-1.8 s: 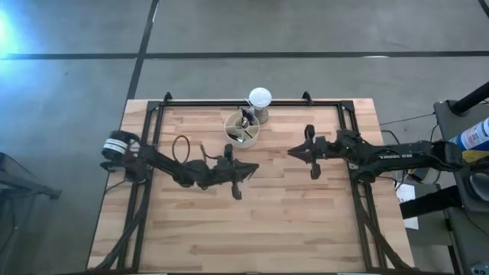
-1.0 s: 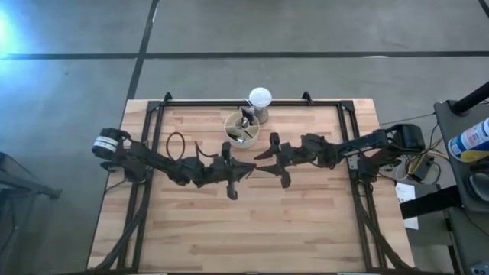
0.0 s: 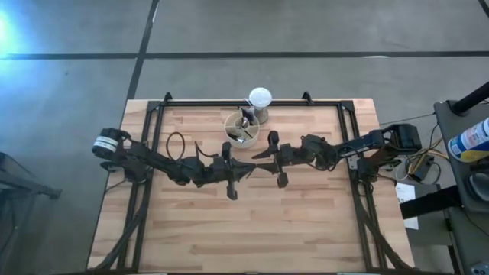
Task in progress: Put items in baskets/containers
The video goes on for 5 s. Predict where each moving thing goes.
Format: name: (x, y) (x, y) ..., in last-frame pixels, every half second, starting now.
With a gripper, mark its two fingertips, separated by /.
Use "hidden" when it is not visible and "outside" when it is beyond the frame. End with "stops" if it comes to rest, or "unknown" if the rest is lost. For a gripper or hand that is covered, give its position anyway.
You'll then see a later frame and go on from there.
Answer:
thin black hex key: (250, 173) (250, 173) (250, 173) (250, 173) (250, 171) (252, 149) (250, 135) (248, 124) (249, 128) stops
robot's left gripper: (256, 165)/(256, 165) (256, 165)/(256, 165) (256, 165)/(256, 165) (256, 165)/(256, 165) (255, 165)/(255, 165) (251, 158)/(252, 160) (228, 153)/(228, 154) (215, 152)/(215, 152) (210, 155)/(210, 155) (203, 157)/(203, 157) (195, 156)/(195, 156)
robot's right gripper: (253, 164)/(252, 159) (247, 163)/(247, 162) (251, 164)/(251, 163) (256, 173)/(254, 166) (252, 169)/(251, 165) (251, 154)/(251, 154) (252, 119)/(252, 119) (247, 121)/(247, 121) (250, 126)/(251, 122) (261, 133)/(261, 132) (286, 143)/(286, 143)

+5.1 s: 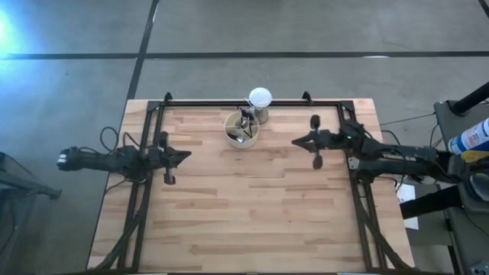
robot's right gripper: (291, 142)/(291, 142) (310, 138)/(310, 138) (321, 134)/(321, 134) (332, 126)/(332, 126) (323, 129)/(323, 129) (317, 135)/(317, 135) (316, 138)/(316, 138) stops

